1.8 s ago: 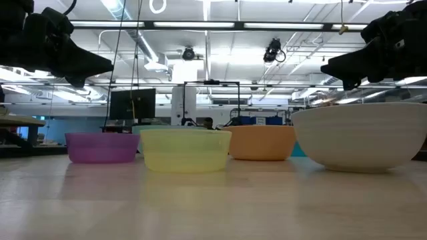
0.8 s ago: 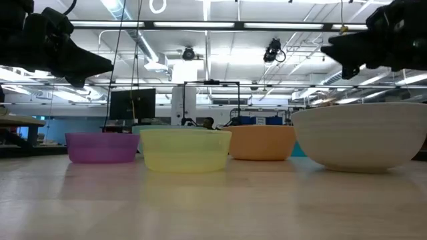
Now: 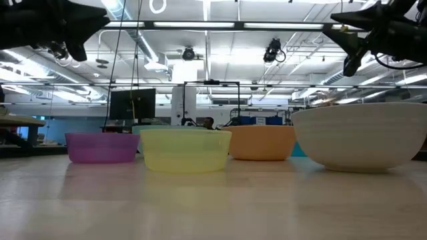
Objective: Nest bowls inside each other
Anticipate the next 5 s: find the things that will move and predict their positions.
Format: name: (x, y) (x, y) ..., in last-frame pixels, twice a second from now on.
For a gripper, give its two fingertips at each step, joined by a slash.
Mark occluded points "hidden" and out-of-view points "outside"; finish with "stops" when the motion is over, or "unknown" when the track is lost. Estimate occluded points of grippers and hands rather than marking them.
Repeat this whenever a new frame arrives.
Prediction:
orange bowl: (259, 143) (259, 143) (259, 143) (259, 143) (259, 143) (259, 143) (258, 143) (220, 109) (188, 97) (175, 120) (177, 137)
robot's left gripper: (108, 18)/(105, 10) (116, 27)/(114, 20) (151, 61)/(151, 61) (159, 72)/(158, 72) (142, 80)/(142, 81) (138, 64)/(139, 64) (137, 55)/(138, 55) (147, 49)/(148, 48) (165, 33)/(167, 31) (162, 36)/(164, 34) (159, 39)/(160, 38)
robot's right gripper: (329, 18)/(323, 30) (314, 20)/(311, 31) (284, 46)/(289, 48) (301, 100)/(308, 99) (282, 116)/(290, 115) (280, 136)/(288, 134) (279, 144)/(281, 144) (251, 101)/(251, 101) (205, 96)/(205, 96) (193, 112)/(195, 112) (222, 95)/(228, 94)

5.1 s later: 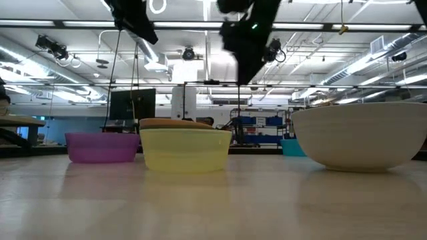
cream white bowl: (360, 137) (360, 137) (360, 137) (328, 114) (218, 84) (179, 120) (176, 133) stops
purple plastic bowl: (103, 148) (103, 148) (103, 148) (103, 148) (103, 148) (103, 148) (103, 148) (103, 148) (103, 148) (103, 148) (111, 143)
robot's left gripper: (155, 43)/(157, 41) (153, 46)/(154, 44) (151, 51)/(153, 49) (152, 50)/(154, 48) (167, 30)/(170, 26) (167, 18)/(169, 14) (127, 47)/(128, 44) (92, 103)/(94, 101) (91, 123)/(96, 123) (86, 142)/(90, 143) (110, 124)/(110, 124)
robot's right gripper: (240, 86)/(245, 85) (346, 96)/(349, 97) (359, 129)/(363, 131) (338, 125)/(338, 125) (218, 79)/(218, 79) (193, 118)/(195, 119) (223, 86)/(229, 87) (295, 46)/(300, 47) (326, 75)/(331, 75) (324, 77)/(330, 78) (324, 77)/(329, 78)

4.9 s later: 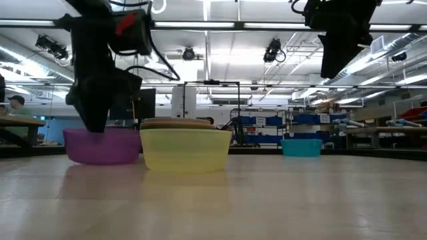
purple plastic bowl: (103, 146) (142, 129) (181, 112) hidden hidden hidden hidden hidden hidden hidden hidden
teal plastic bowl: (301, 147) (301, 147) (301, 147) (301, 147) (301, 147) (301, 147) (299, 137) (254, 125) (198, 112) hidden hidden
robot's left gripper: (101, 141)/(101, 141) (158, 72)/(158, 72) (173, 110)/(174, 110) (167, 114)/(172, 112) (191, 48)/(194, 42) outside (162, 7)/(165, 0) (143, 11)/(146, 6) (140, 10)/(143, 5) (139, 12)/(142, 6) (136, 13)/(139, 8)
robot's right gripper: (324, 77)/(329, 78) (321, 76)/(327, 77) (317, 76)/(323, 77) (313, 80)/(320, 79) (292, 98)/(299, 98) (290, 146)/(297, 143) (291, 150)/(291, 150) (205, 76)/(205, 76) (174, 104)/(175, 105) (188, 88)/(194, 91) (209, 91)/(216, 98)

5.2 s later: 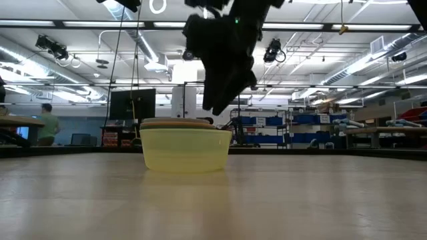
yellow plastic bowl: (185, 151) (185, 151) (195, 149) (194, 138) (185, 121) (177, 107) hidden hidden hidden hidden hidden
robot's left gripper: (137, 11)/(139, 6) (137, 9)/(139, 4) (137, 10)/(139, 5) (137, 10)/(139, 6) (137, 10)/(139, 5) (137, 10)/(140, 5) (137, 10)/(140, 5) outside outside outside (101, 12)/(93, 3)
robot's right gripper: (208, 108)/(216, 113) (211, 137)/(219, 141) (210, 149)/(213, 151) (197, 123)/(198, 123) (182, 82)/(182, 82) (186, 110)/(188, 111) (183, 107)/(192, 111) outside/(183, 8) outside outside (354, 0)/(341, 15)

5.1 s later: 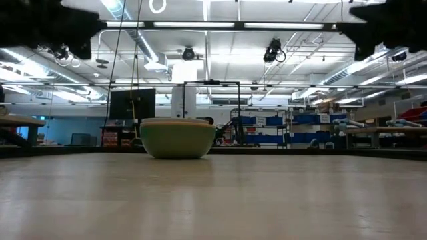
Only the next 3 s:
robot's left gripper: (104, 20)/(97, 13) (112, 63)/(106, 58) stops
robot's right gripper: (349, 10)/(337, 23) (342, 54)/(332, 64) (342, 62)/(332, 71) stops

